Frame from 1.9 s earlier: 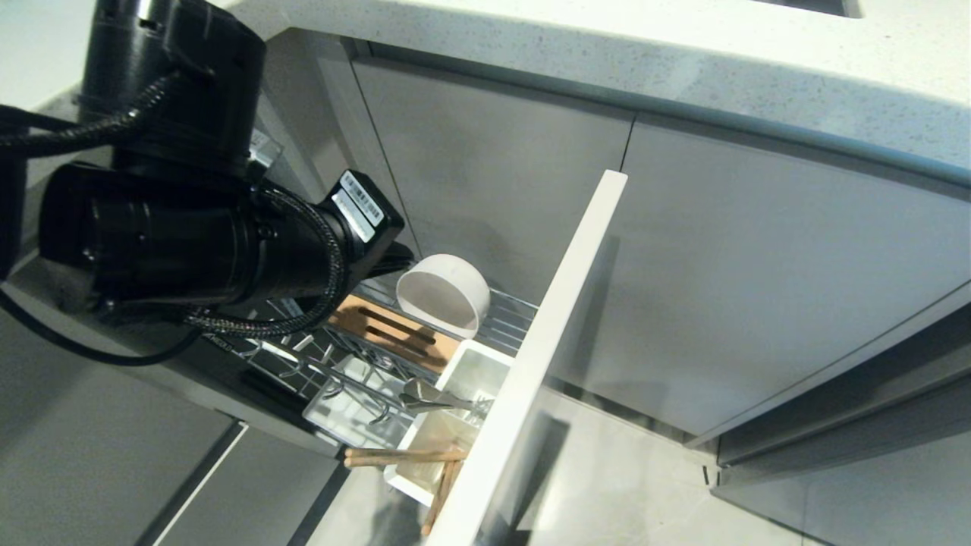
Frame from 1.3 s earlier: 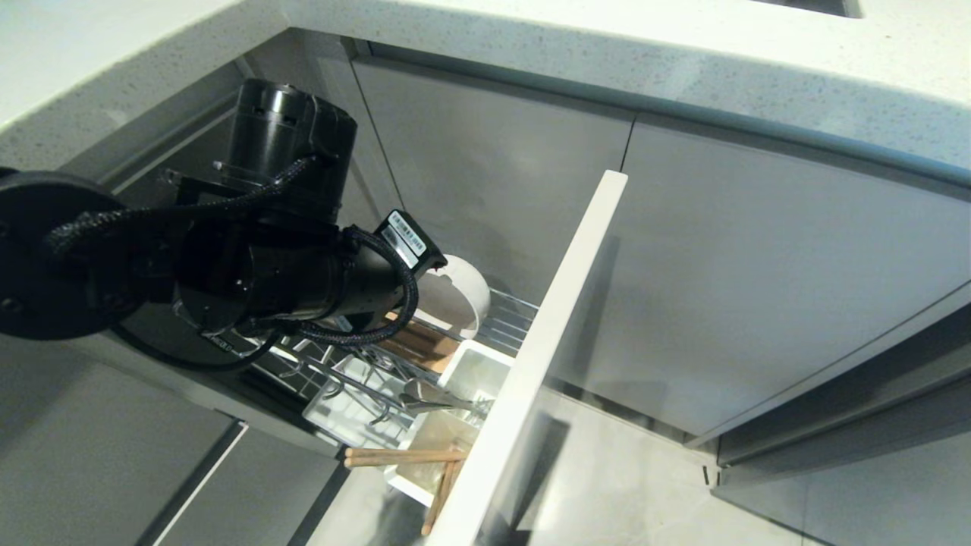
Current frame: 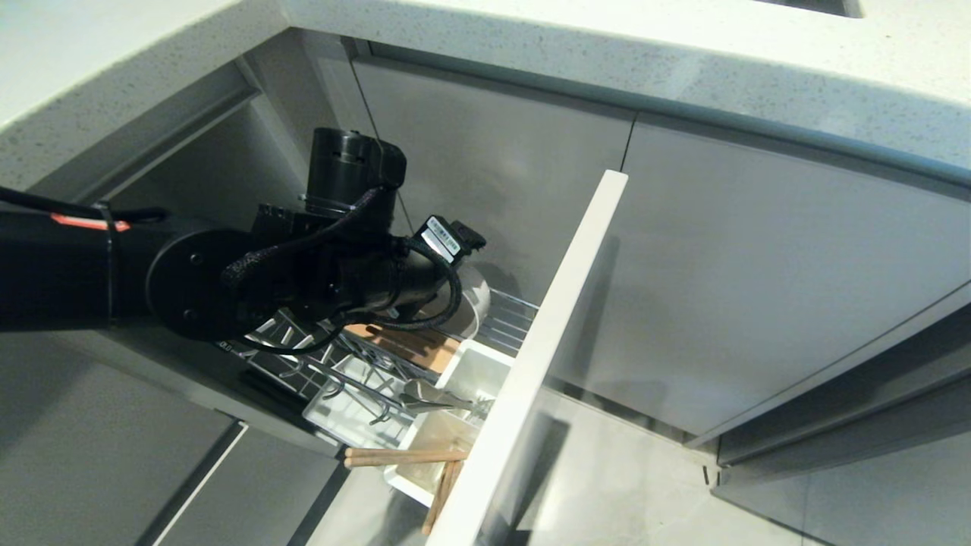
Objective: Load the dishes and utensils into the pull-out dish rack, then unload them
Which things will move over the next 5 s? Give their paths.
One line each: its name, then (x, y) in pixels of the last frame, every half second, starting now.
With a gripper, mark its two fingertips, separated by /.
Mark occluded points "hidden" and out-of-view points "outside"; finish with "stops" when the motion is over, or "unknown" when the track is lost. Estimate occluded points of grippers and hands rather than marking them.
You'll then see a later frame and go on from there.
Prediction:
white bowl: (443, 296) (435, 290) (427, 284) (386, 244) (324, 181) (108, 85) hidden hidden hidden hidden hidden
robot's left gripper: (440, 287)/(487, 243) (460, 263)/(464, 260) (459, 259)/(462, 256) (443, 225)/(444, 223) (392, 154)/(393, 152) outside outside outside outside outside outside

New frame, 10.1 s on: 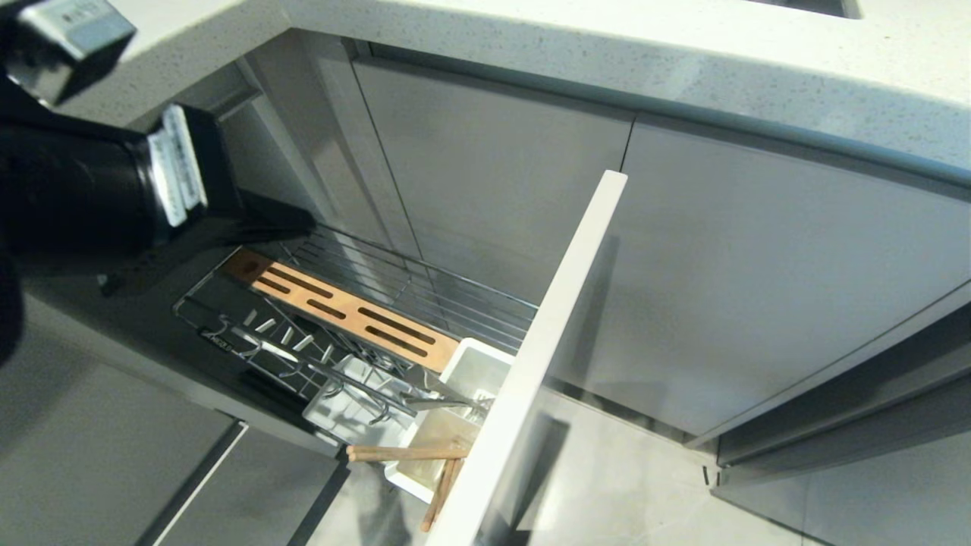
metal fork: (448, 403) (448, 403) (448, 403) (448, 403) (448, 403) (448, 403) (448, 403) (448, 403) (449, 400) (452, 392) (450, 381)
robot's left gripper: (311, 232)/(313, 231) (380, 329)/(384, 326) (387, 384)/(443, 342) (402, 385)/(471, 330) (414, 381)/(485, 318) (420, 399)/(494, 331) (421, 402)/(496, 335) (424, 404)/(497, 340) (439, 390)/(480, 354) (457, 374)/(460, 370) (450, 359)/(454, 355)

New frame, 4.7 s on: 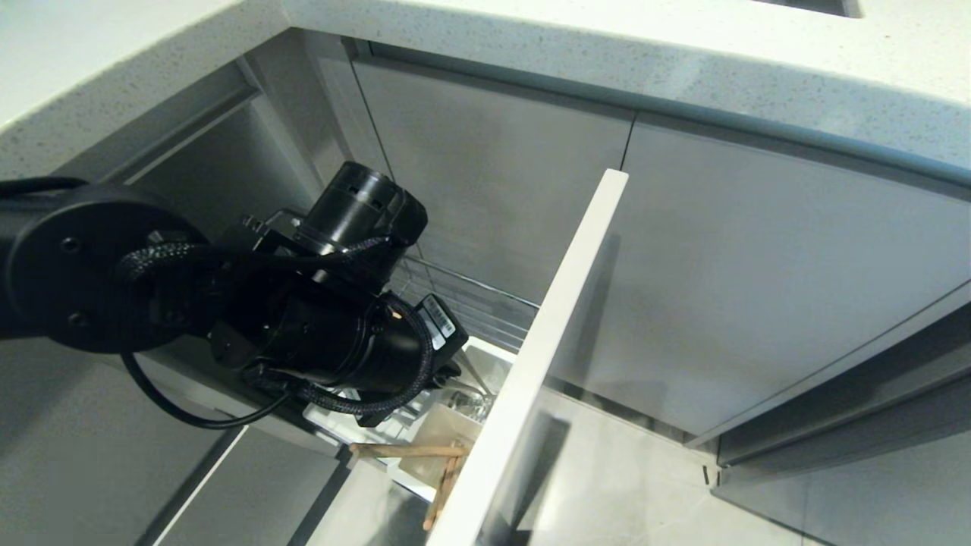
metal fork: (454, 388) (446, 374) (439, 360) (430, 347) (417, 326) (382, 278) (300, 196) (157, 39) hidden hidden hidden
robot's left gripper: (457, 373)/(460, 370) (446, 345)/(449, 341) (431, 331)/(435, 327) (394, 317)/(398, 313) (381, 305)/(385, 301) (327, 252)/(329, 249) (214, 159)/(216, 154) outside outside stops

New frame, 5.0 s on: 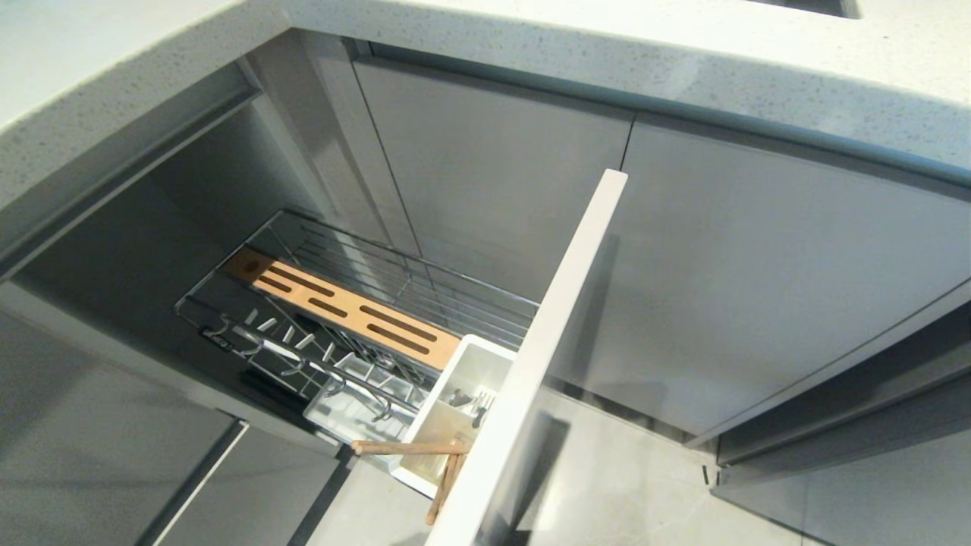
robot's left gripper: outside outside outside outside outside outside outside outside outside outside (308, 237)/(309, 237)

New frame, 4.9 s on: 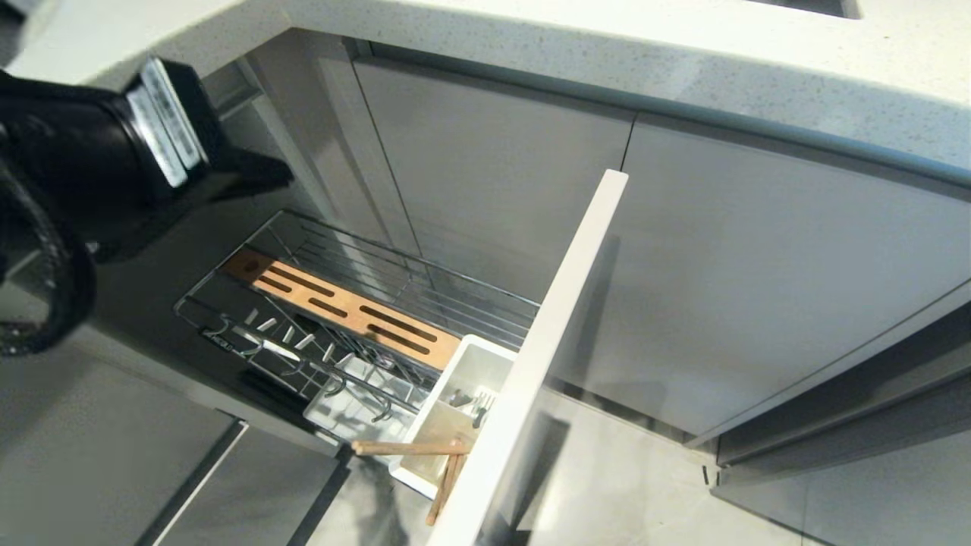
robot's left gripper: (289, 180)/(291, 179) (309, 362)/(311, 362) (309, 417)/(374, 415) (323, 446)/(417, 435) (329, 476)/(432, 455) (337, 473)/(437, 449) (342, 479)/(439, 443) (349, 489)/(445, 449) (332, 500)/(427, 468) (320, 519)/(414, 493) (333, 512)/(425, 483)

